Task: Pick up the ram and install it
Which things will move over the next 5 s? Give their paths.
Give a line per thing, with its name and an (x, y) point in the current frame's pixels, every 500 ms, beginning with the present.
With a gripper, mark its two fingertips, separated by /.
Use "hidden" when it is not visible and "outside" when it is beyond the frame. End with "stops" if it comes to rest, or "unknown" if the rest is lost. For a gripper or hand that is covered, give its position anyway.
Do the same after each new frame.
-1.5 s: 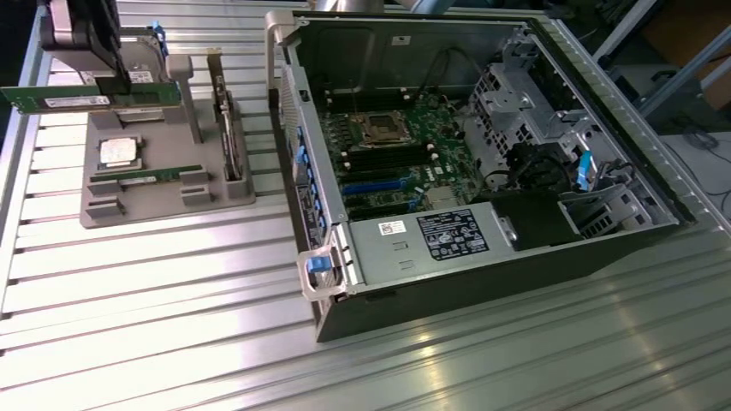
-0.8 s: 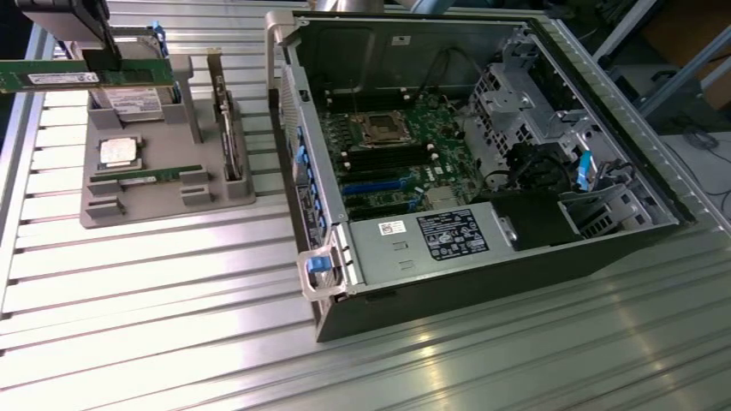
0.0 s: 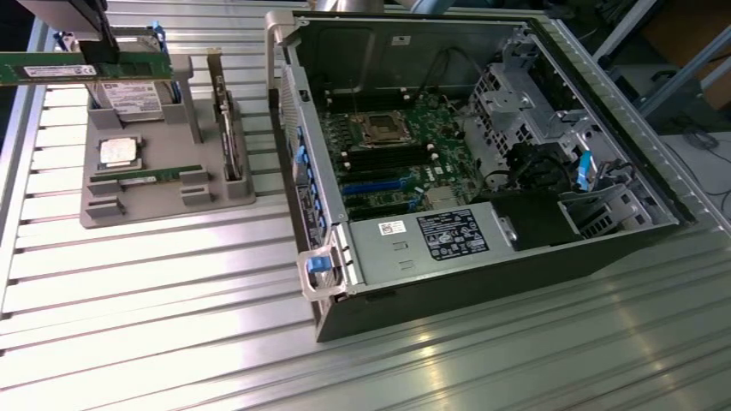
green RAM stick: (80, 67) (121, 67) (162, 66) (203, 65) (244, 64) (288, 63) (326, 62) (362, 61) (398, 61) (421, 58) (440, 56)
black robot gripper: (101, 63)/(102, 57) (142, 62)/(143, 57) (184, 61)/(185, 56) (226, 60)/(226, 56) (268, 60)/(268, 55) (310, 59)/(310, 55) (347, 59)/(346, 54) (382, 58)/(381, 53) (419, 57)/(417, 53) (441, 55)/(438, 51) (459, 53)/(457, 49)

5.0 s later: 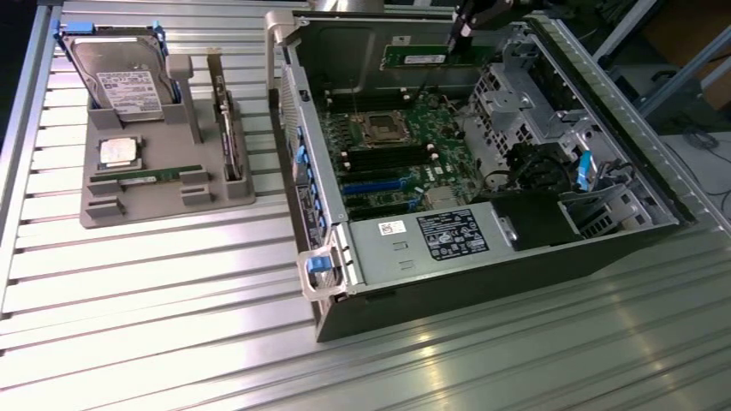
green RAM stick: (440, 56) (435, 54) (431, 51) (428, 57) (425, 63) (422, 69) (420, 73) (419, 75) (418, 79) (415, 84) (414, 87)
black robot gripper: (459, 53)/(457, 49) (455, 51)/(453, 47) (451, 49)/(449, 45) (448, 55)/(446, 50) (445, 60)/(443, 56) (442, 66)/(439, 62) (440, 70)/(437, 65) (439, 71)/(436, 67) (437, 74)/(435, 70) (434, 80)/(432, 75) (432, 84)/(430, 79)

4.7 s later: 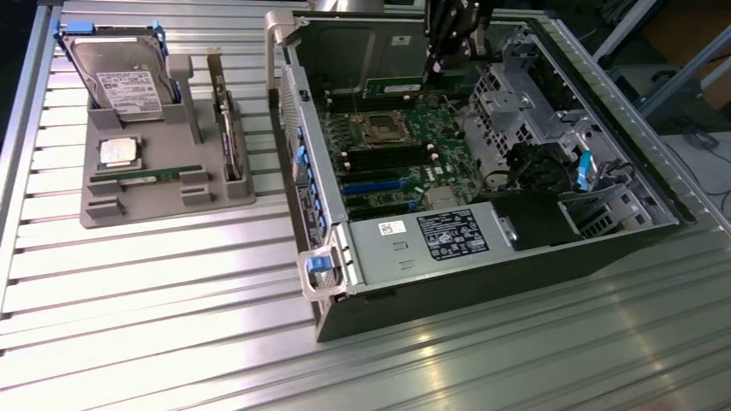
green RAM stick: (415, 86) (413, 88) (412, 91) (411, 94) (409, 98) (405, 109) (401, 119) (400, 125) (400, 128) (399, 131) (398, 134)
black robot gripper: (433, 82)/(431, 78) (432, 85)/(429, 80) (430, 87)/(428, 82) (429, 89)/(427, 85) (428, 93)/(425, 89) (424, 104)/(421, 99) (420, 115)/(417, 110) (418, 121)/(416, 116) (418, 124)/(416, 119) (417, 127)/(415, 122) (417, 130)/(414, 125)

